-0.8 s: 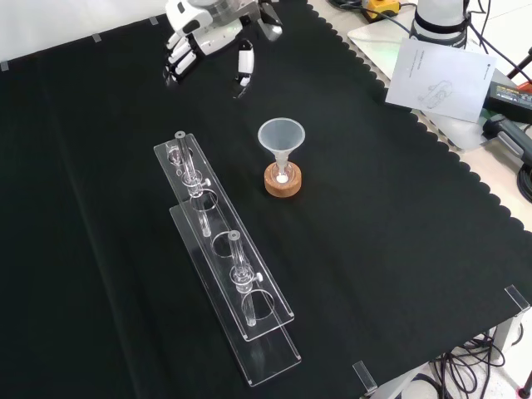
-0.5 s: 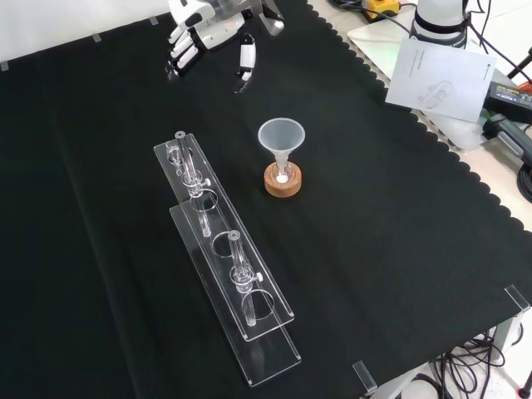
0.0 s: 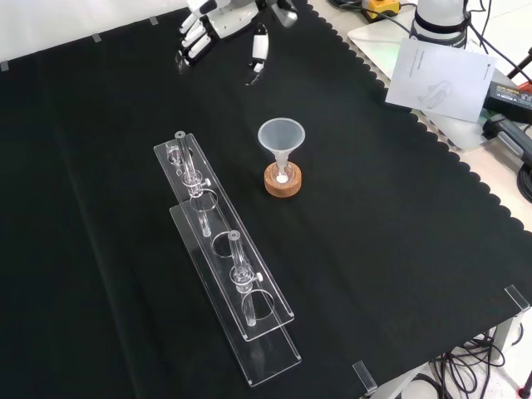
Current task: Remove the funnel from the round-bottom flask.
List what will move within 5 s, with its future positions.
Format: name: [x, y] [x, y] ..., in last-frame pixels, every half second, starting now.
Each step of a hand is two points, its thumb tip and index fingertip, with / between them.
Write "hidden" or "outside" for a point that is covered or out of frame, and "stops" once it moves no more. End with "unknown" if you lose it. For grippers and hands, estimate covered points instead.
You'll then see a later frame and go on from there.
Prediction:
white five-fingered robot hand: [250, 82]/[183, 70] [280, 82]/[209, 72] [299, 96]/[225, 89] [318, 110]/[240, 106] [326, 124]/[248, 124] [328, 133]/[251, 136] [325, 139]/[250, 143] [321, 145]/[248, 151] [314, 148]/[251, 153] [311, 147]/[252, 149] [310, 140]/[250, 140]

